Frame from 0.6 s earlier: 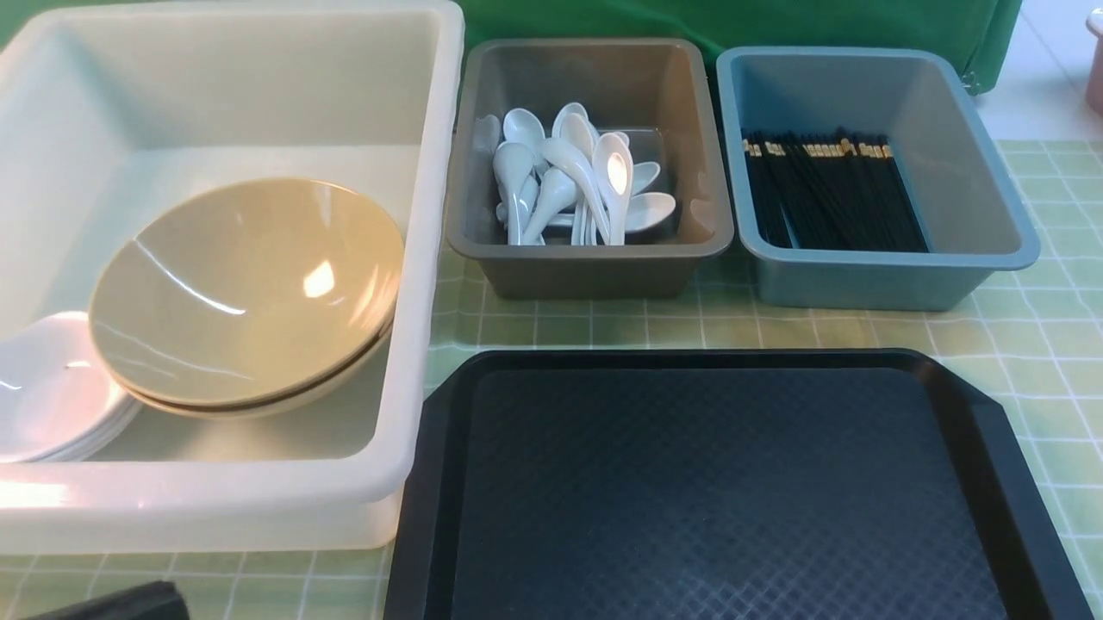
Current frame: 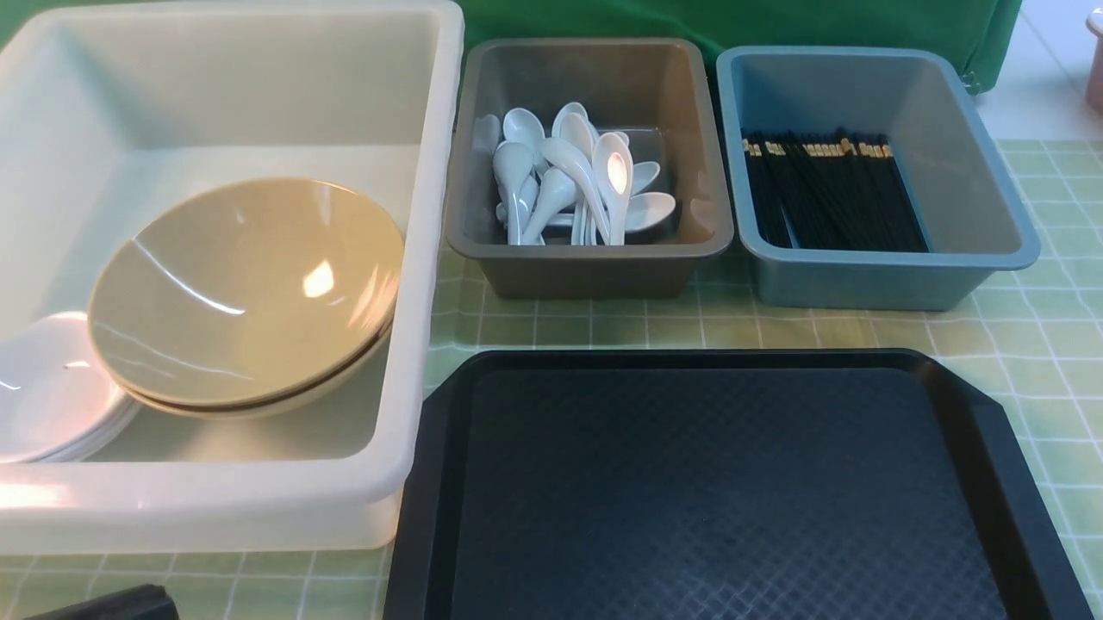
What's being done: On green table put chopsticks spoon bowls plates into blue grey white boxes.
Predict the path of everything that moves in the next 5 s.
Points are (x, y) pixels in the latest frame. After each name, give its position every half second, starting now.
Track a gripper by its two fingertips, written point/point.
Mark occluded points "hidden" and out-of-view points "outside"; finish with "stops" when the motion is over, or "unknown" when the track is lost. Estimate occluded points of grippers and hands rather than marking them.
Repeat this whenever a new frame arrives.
robot's left gripper: outside (29, 467)/(29, 467) (75, 559)/(75, 559) (63, 559)/(63, 559) (63, 559)/(63, 559) (63, 559)/(63, 559) (63, 559)/(63, 559) (63, 559)/(63, 559) (60, 559)/(60, 559) (54, 555)/(54, 555) (20, 554)/(20, 554)

